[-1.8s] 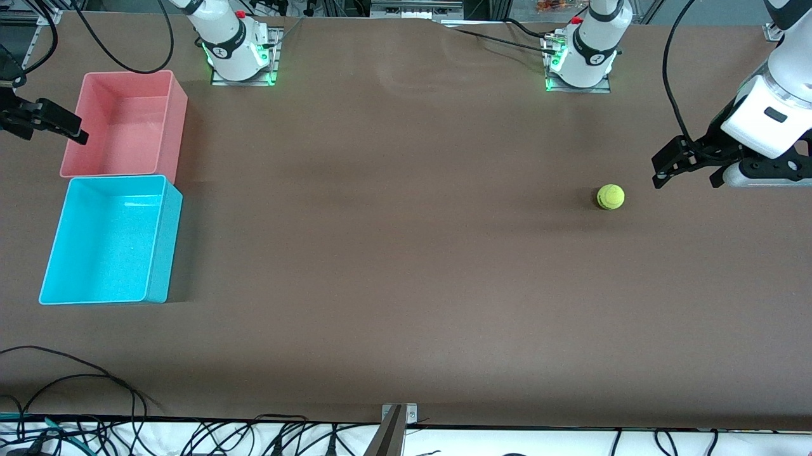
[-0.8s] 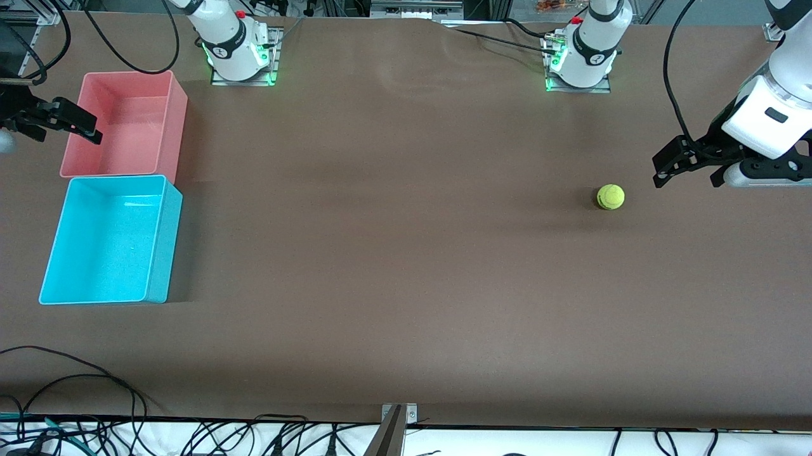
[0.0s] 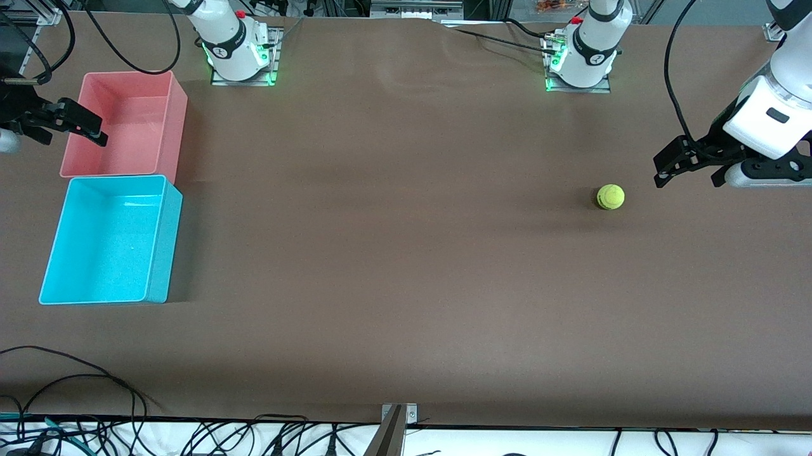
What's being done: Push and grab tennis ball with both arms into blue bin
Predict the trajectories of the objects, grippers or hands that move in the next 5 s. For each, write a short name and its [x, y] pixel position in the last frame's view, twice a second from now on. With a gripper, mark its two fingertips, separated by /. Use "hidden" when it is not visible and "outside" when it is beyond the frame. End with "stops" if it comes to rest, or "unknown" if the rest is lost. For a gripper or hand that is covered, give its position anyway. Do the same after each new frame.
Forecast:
robot's left gripper: [659, 182]/[711, 181] [660, 182]/[712, 181] [660, 182]/[712, 181] [661, 182]/[714, 181] [662, 182]/[714, 181] [663, 182]/[715, 181] [673, 180]/[725, 178] [677, 191]/[726, 187] [677, 205]/[725, 199] [693, 214]/[740, 206] [729, 214]/[743, 207]
robot's right gripper: [52, 140]/[103, 142] [46, 139]/[98, 141] [46, 140]/[98, 141] [45, 139]/[97, 140] [24, 134]/[80, 136] [34, 155]/[86, 158] [26, 154]/[79, 158] stops

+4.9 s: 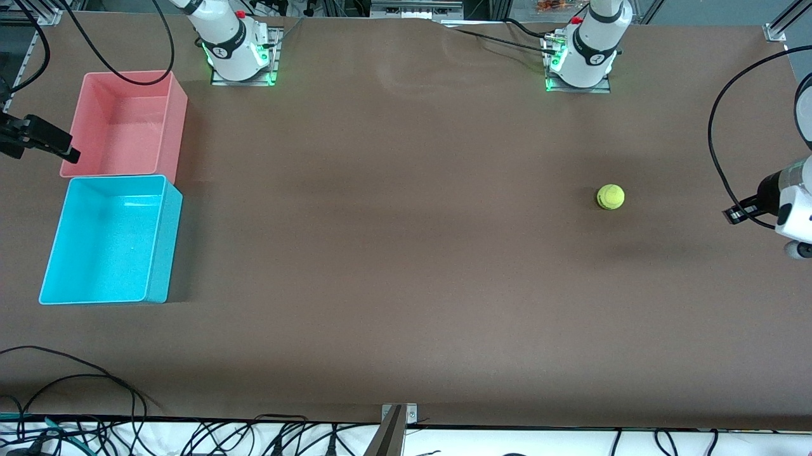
yellow tennis ball: [610, 196] [610, 196] [610, 196] [610, 196] [610, 196] [610, 196] [610, 196] [591, 195] [544, 193] [497, 190] [453, 190]
robot's left gripper: [726, 215]/[745, 206] [744, 210]/[744, 209] [724, 219]/[724, 219] [672, 208]/[672, 208] [657, 206]/[657, 206] [644, 206]/[644, 205] [636, 202]/[636, 202] [624, 201]/[624, 201] [570, 203]/[570, 202] [524, 218]/[524, 218] [565, 220]/[565, 220]

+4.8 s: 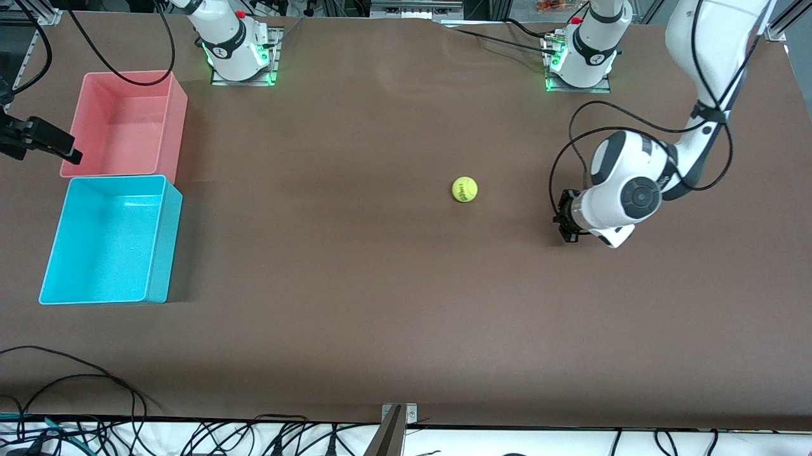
yellow tennis ball: [464, 189] [426, 194] [400, 202] [381, 206] [375, 209] [376, 212] [377, 211] [378, 210] [380, 210] [382, 211] [375, 215]
robot's left gripper: [553, 220]/[553, 219] [598, 222]/[598, 221] [665, 220]/[666, 214] [695, 223]/[709, 199] [703, 214]/[737, 194] [712, 201]/[756, 193] [700, 184]/[751, 193] [662, 175]/[714, 190] [687, 178]/[742, 193] stops
robot's right gripper: [26, 155]/[78, 160] [46, 163]/[97, 166] [44, 163]/[95, 166] [90, 173]/[140, 171] [195, 181]/[240, 172] [255, 204]/[295, 193] [314, 210]/[349, 197] [368, 212]/[401, 201] [363, 220]/[395, 208] [365, 220]/[394, 211] [369, 223]/[390, 217]

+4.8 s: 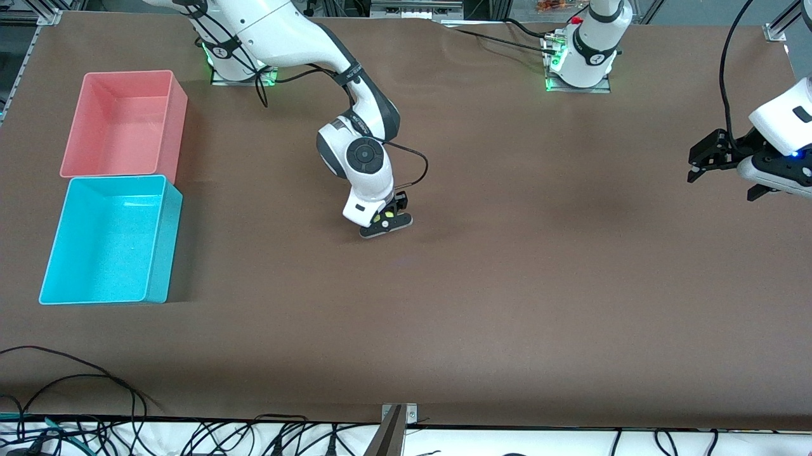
yellow tennis ball: [382, 212] [361, 221] [307, 230] [231, 224] [148, 211] [135, 209] [142, 208] [148, 205] [154, 201] stops
robot's left gripper: [692, 178]/[747, 195] [689, 179]/[744, 195] [684, 180]/[738, 195] [683, 181]/[736, 196] [681, 182]/[735, 196] [677, 182]/[730, 196] [675, 182]/[728, 197] [672, 185]/[724, 199] [670, 186]/[722, 200] stops
robot's right gripper: [371, 221]/[392, 214] [347, 227]/[369, 221] [289, 239]/[314, 230] [215, 228]/[241, 216] [138, 218]/[160, 204] [129, 215]/[145, 201] [143, 212]/[154, 199] [139, 216]/[156, 197] [137, 219]/[154, 200] [125, 212]/[143, 194] [118, 206]/[143, 190]

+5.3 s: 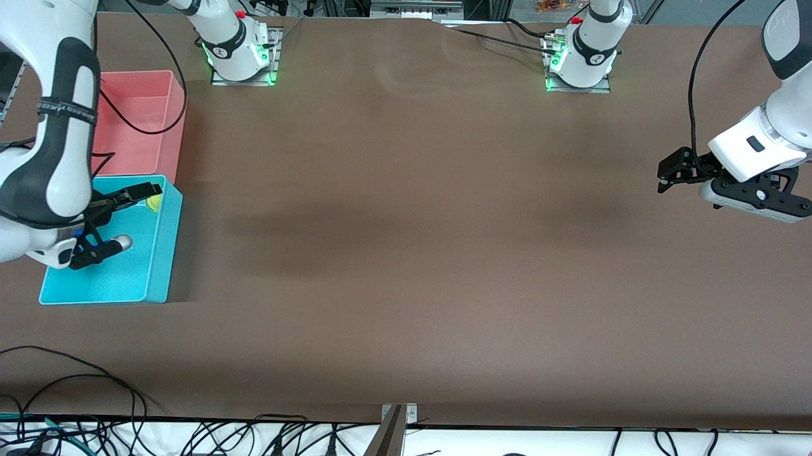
robot's right gripper: [126, 202]/[157, 188] [140, 203]/[179, 195] [121, 198]/[165, 193] [100, 197]/[147, 195] [91, 199]/[139, 198] [63, 161]/[111, 162] [68, 162]/[116, 165] [66, 160]/[114, 163] [38, 143]/[89, 148] stops

